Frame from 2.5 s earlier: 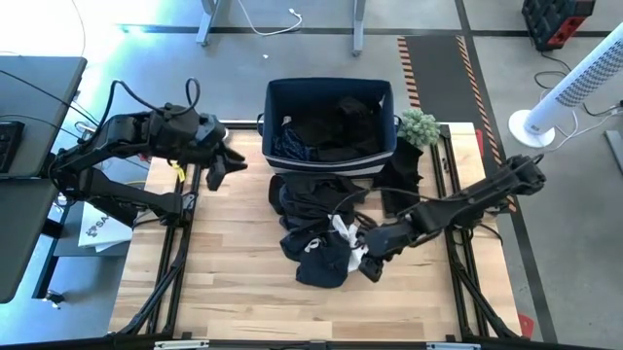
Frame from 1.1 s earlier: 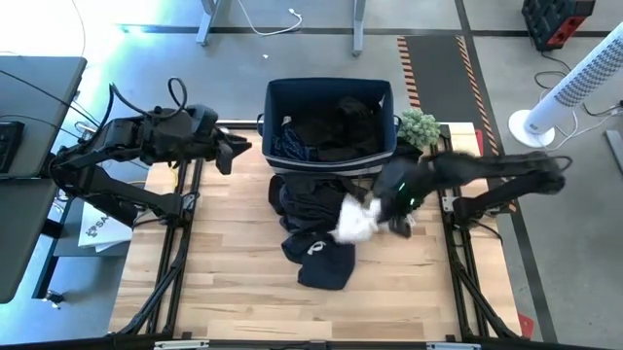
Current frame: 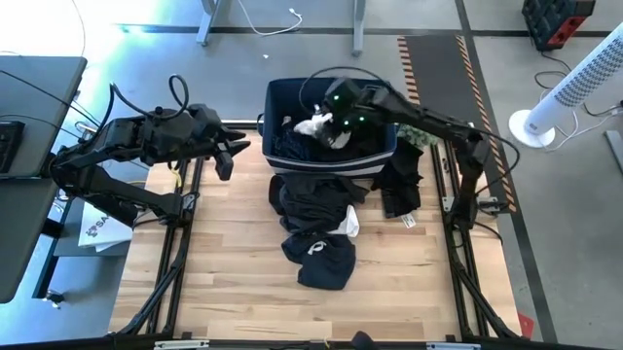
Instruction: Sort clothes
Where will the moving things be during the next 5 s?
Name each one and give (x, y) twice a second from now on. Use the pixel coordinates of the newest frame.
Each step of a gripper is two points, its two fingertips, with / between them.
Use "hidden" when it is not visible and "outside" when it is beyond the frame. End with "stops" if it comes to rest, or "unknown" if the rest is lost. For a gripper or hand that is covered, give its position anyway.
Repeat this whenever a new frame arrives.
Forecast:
white cloth: (343, 223) (343, 223) (343, 223) (342, 226) (335, 228) (325, 142) (317, 111) (309, 115) (301, 120) (293, 117) (291, 116)
large dark grey garment: (314, 202) (314, 202) (314, 202) (314, 202) (311, 202) (334, 176) (343, 168) (343, 171) (342, 175) (335, 158) (384, 183)
navy shorts with white drawstring: (320, 259) (320, 259) (320, 259) (320, 259) (316, 267) (321, 272) stops
robot's left gripper: (246, 136)/(250, 143) (243, 130)/(248, 136) (237, 121)/(244, 127) (241, 128)/(247, 134) stops
robot's right gripper: (323, 131)/(328, 127) (327, 122)/(335, 112) (360, 216)/(364, 200) (345, 223)/(355, 219) (337, 226)/(338, 226) (336, 120)/(336, 120) (337, 88)/(337, 88) (327, 86)/(335, 83) (346, 156)/(357, 145) (326, 119)/(326, 118) (448, 123)/(447, 123)

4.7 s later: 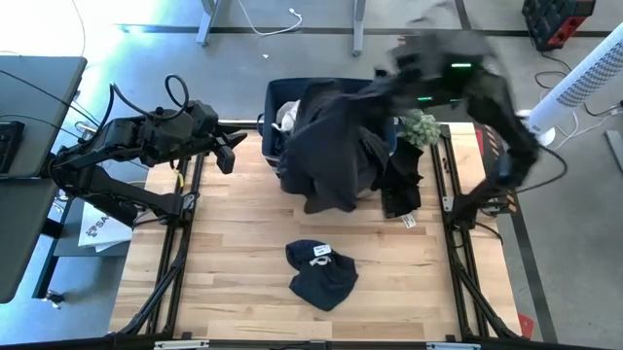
large dark grey garment: (331, 146) (419, 207) (380, 150) (342, 92) (340, 122) (332, 133) stops
robot's left gripper: (241, 128)/(246, 134) (241, 127)/(247, 134) (241, 127)/(247, 133) (241, 127)/(247, 134) (241, 127)/(247, 133) (238, 122)/(245, 129) (241, 126)/(246, 133) (241, 126)/(247, 132) (253, 135)/(259, 141) (255, 132)/(261, 139) (262, 133)/(267, 140)
robot's right gripper: (345, 100)/(345, 100) (431, 132)/(431, 132) (413, 59)/(413, 59) (350, 16)/(350, 16) (331, 107)/(331, 107) (321, 154)/(322, 154) (323, 134)/(330, 130) (335, 144)/(345, 139) (331, 112)/(340, 107) (389, 126)/(399, 120) (411, 181)/(423, 179)

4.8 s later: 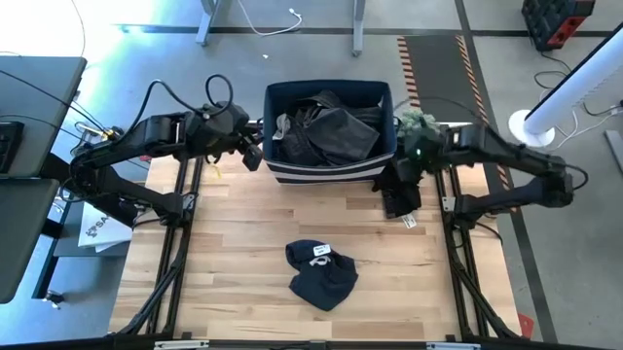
black garment with tag: (399, 180) (399, 180) (395, 186) (378, 194) (349, 165) (314, 118) (325, 126) (332, 131) stops
robot's left gripper: (259, 130)/(265, 136) (262, 134)/(268, 141) (262, 135)/(268, 141) (271, 129)/(277, 135) (273, 126)/(278, 132) (273, 124)/(278, 131) (273, 137)/(278, 144) (256, 130)/(261, 137) (246, 138)/(251, 145) stops
robot's right gripper: (408, 166)/(419, 163) (403, 181)/(414, 182) (401, 193)/(403, 193) (391, 199)/(391, 199) (382, 67)/(382, 67) (330, 89)/(333, 87) (342, 92)/(350, 89) (320, 140)/(327, 134) (331, 132)/(338, 126) (324, 166)/(329, 156) (321, 245)/(321, 234)

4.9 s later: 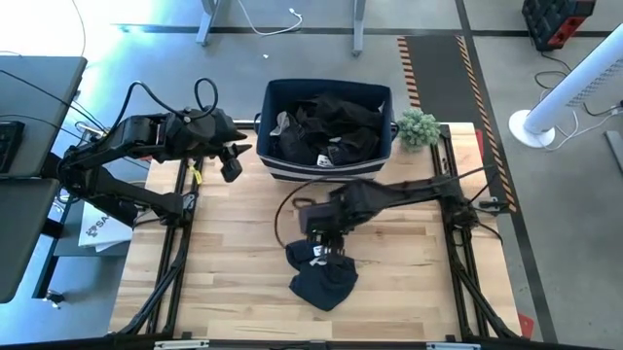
navy shorts with white drawstring: (322, 274) (322, 274) (322, 273) (308, 210) (290, 130) (340, 124) (345, 134) (340, 130) (339, 133) (341, 136) (340, 138)
robot's left gripper: (246, 137)/(251, 146) (237, 163)/(240, 171) (230, 164)/(233, 173) (236, 161)/(239, 169) (249, 150)/(253, 157) (254, 138)/(258, 146) (277, 129)/(281, 136) (257, 127)/(261, 133) (223, 118)/(228, 124) stops
robot's right gripper: (327, 238)/(329, 226) (324, 256)/(323, 243) (321, 256)/(328, 242) (333, 240)/(334, 238) (306, 112)/(306, 112) (342, 109)/(343, 109) (346, 161)/(352, 158) (340, 108)/(346, 105) (324, 138)/(331, 135) (320, 124)/(327, 122) (335, 114)/(343, 107)

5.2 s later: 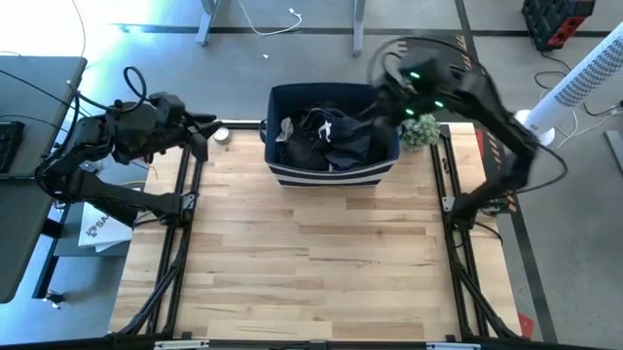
robot's left gripper: (217, 118)/(223, 123) (204, 102)/(211, 107) (204, 102)/(212, 107) (204, 102)/(212, 107) (204, 102)/(212, 107) (204, 102)/(212, 107) (204, 103)/(212, 107) (204, 102)/(212, 107) (204, 103)/(212, 107) (205, 103)/(212, 107) (273, 147)/(274, 155)
robot's right gripper: (351, 129)/(356, 118) (394, 147)/(394, 137) (414, 174)/(409, 165) (404, 188)/(405, 177) (408, 199)/(411, 188) (404, 173)/(403, 164) (392, 194)/(395, 178) (392, 212)/(391, 194) stops

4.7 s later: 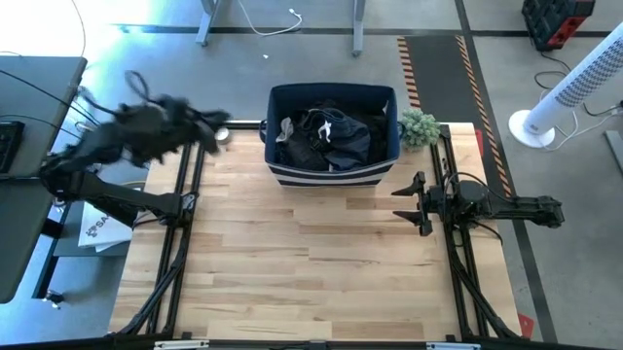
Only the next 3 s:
robot's left gripper: (221, 110)/(227, 114) (263, 168)/(262, 175) (235, 182)/(233, 190) (244, 197)/(242, 205) (246, 205)/(244, 212) stops

